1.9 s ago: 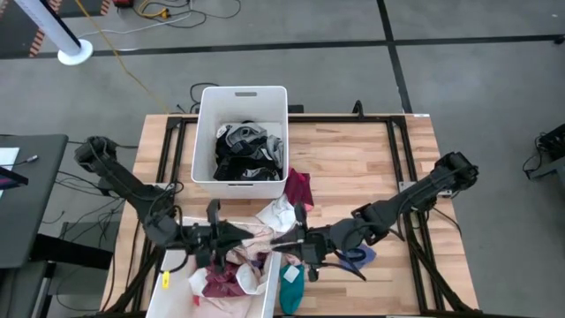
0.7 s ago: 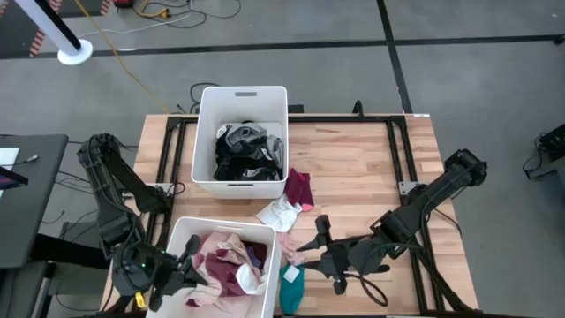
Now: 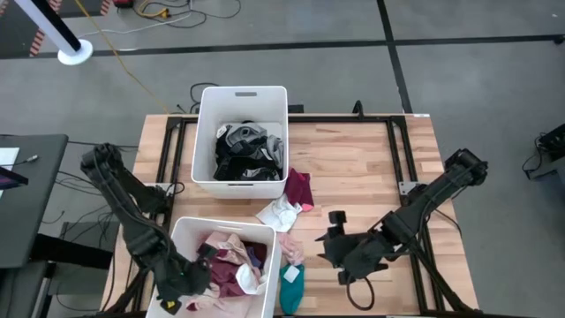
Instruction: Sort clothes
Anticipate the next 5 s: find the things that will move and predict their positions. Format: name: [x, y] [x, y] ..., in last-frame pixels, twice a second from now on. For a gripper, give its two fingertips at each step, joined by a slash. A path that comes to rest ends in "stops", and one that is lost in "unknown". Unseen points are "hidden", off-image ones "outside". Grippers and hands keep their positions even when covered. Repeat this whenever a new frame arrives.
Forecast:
pale peach garment: [207, 296] [207, 296] [202, 301] [197, 303] [195, 301] stops
blue sock: hidden [357, 256] [357, 256] [356, 255] [354, 255] [352, 255] [345, 250] [338, 246] [324, 243] [309, 241] [293, 239]
robot's left gripper: [209, 289]/[209, 290] [212, 283]/[207, 290] [214, 285]/[205, 299] [223, 274]/[214, 288] [224, 265]/[216, 279] [228, 261]/[220, 275] [229, 256]/[222, 271] [232, 253]/[225, 267] [241, 244]/[235, 258] [254, 228]/[250, 244] [263, 225]/[259, 242]
robot's right gripper: [318, 256]/[316, 242] [336, 255]/[337, 243] [346, 259]/[348, 247] [350, 263]/[353, 253] [353, 257]/[355, 250] [350, 257]/[350, 257] [343, 255]/[343, 255] [337, 242]/[337, 242] [326, 229]/[326, 229] [313, 232]/[313, 232] [305, 235]/[305, 235]

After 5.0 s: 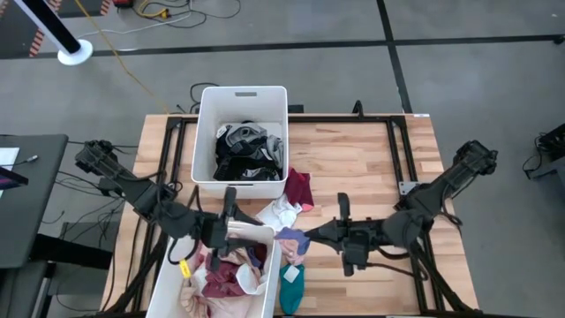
blue sock: [293, 239] [286, 241] [278, 242] [273, 239] [274, 239] [263, 252] [240, 263] [231, 271] stops
robot's left gripper: [263, 225]/[259, 242] [267, 223]/[263, 241] [272, 230]/[267, 248] [275, 231]/[270, 248] [274, 227]/[273, 231] [257, 243]/[257, 243] [235, 256]/[235, 256] [222, 267]/[222, 267] [224, 268]/[224, 268] [226, 267]/[226, 268] [228, 261]/[227, 265]
robot's right gripper: [305, 235]/[305, 235] [295, 234]/[295, 234] [288, 231]/[288, 231] [279, 230]/[279, 230] [280, 234]/[280, 233] [283, 238]/[282, 233] [287, 232]/[285, 223] [295, 234]/[293, 223] [310, 237]/[309, 227] [311, 254]/[308, 244] [310, 259]/[308, 249]

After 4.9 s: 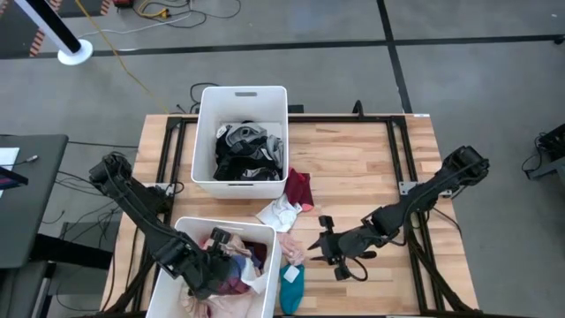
blue sock: [231, 271] [229, 278] [227, 284] stops
pink sock: [290, 249] [290, 249] [289, 249] [289, 248] [289, 248] [289, 247] [292, 248] [298, 248] [303, 249] [306, 252] [310, 255]
robot's left gripper: [227, 263]/[226, 265] [227, 261]/[222, 272] [222, 271]/[215, 285] [225, 275]/[216, 289] [230, 271]/[221, 285] [236, 271]/[226, 284] [242, 263]/[233, 277] [249, 253]/[242, 267] [265, 240]/[260, 255] [280, 235]/[275, 252] [294, 228]/[289, 245]
robot's right gripper: [311, 259]/[308, 249] [306, 262]/[303, 253] [298, 261]/[296, 247] [298, 258]/[296, 249] [297, 255]/[296, 249] [298, 253]/[298, 252] [300, 252]/[300, 252] [311, 245]/[311, 245] [314, 237]/[314, 237] [321, 237]/[321, 237] [324, 240]/[324, 240]

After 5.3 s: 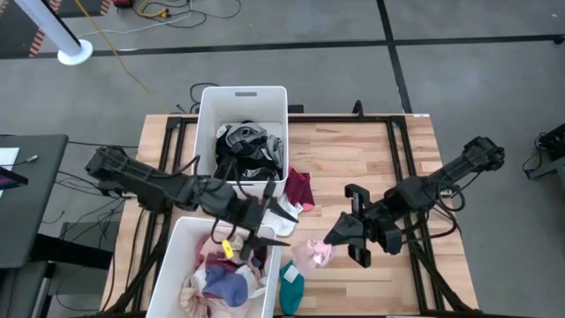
pink sock: [312, 256] [307, 249] [297, 247] [286, 245] [277, 240] [252, 248] [234, 258] [229, 255] [231, 254] [235, 256] [236, 258]
robot's left gripper: [297, 225]/[290, 247] [305, 228]/[295, 253] [306, 250]/[291, 270] [295, 260]/[292, 265] [277, 250]/[277, 250] [252, 260]/[252, 260] [229, 277]/[229, 277] [222, 270]/[222, 270] [225, 266]/[224, 267] [229, 267]/[228, 268] [230, 268]/[229, 269]
robot's right gripper: [325, 242]/[325, 242] [321, 233]/[321, 233] [298, 230]/[298, 230] [296, 233]/[296, 233] [301, 234]/[300, 231] [303, 236]/[299, 227] [307, 238]/[302, 227] [313, 237]/[309, 227] stops

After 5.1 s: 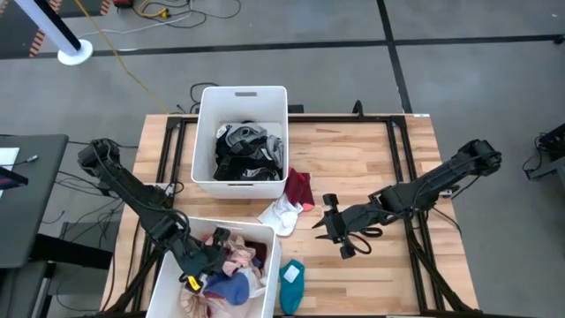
blue sock: [228, 288] [226, 296] [224, 291] [224, 296] stops
white sock: [280, 216] [280, 216] [280, 216] [280, 216] [280, 216] [280, 216] [280, 216] [280, 216] [276, 214] [277, 218] [293, 230]
robot's left gripper: [229, 271]/[229, 272] [227, 279]/[226, 280] [229, 276]/[228, 278] [233, 275]/[226, 287] [226, 277]/[217, 290] [222, 277]/[213, 290] [217, 266]/[209, 280] [218, 274]/[208, 287] [220, 275]/[210, 289] [221, 273]/[211, 287] [224, 268]/[215, 282]
robot's right gripper: [315, 237]/[313, 227] [315, 237]/[312, 227] [314, 236]/[311, 226] [312, 230]/[310, 221] [312, 231]/[310, 221] [302, 244]/[300, 235] [290, 235]/[289, 226] [292, 226]/[291, 218] [288, 226]/[288, 218] [291, 226]/[291, 225] [299, 232]/[299, 232]

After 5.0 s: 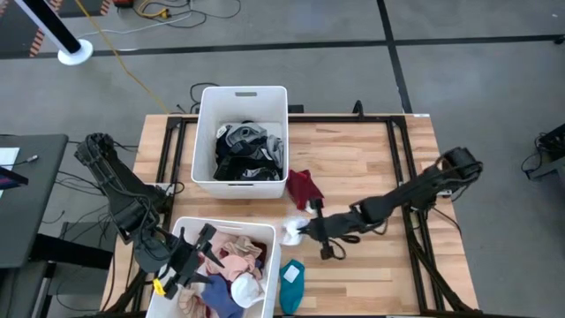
white sock: [293, 230] [298, 231] [297, 223] [279, 224] [261, 225] [250, 227] [250, 228] [251, 230] [239, 248] [228, 266] [222, 270]
robot's left gripper: [224, 268]/[215, 282] [229, 265]/[220, 279] [239, 243]/[236, 258] [248, 228]/[246, 244] [247, 238]/[244, 254] [249, 220]/[249, 236] [251, 225]/[251, 232] [247, 235]/[247, 235] [231, 245]/[231, 245] [216, 273]/[216, 273] [218, 264]/[218, 265]
robot's right gripper: [299, 232]/[299, 232] [306, 230]/[306, 230] [307, 221]/[307, 221] [290, 229]/[290, 229] [258, 234]/[258, 233] [252, 238]/[251, 237] [252, 239]/[252, 238] [256, 245]/[255, 241] [264, 248]/[260, 238] [290, 240]/[286, 228] [303, 258]/[298, 246]

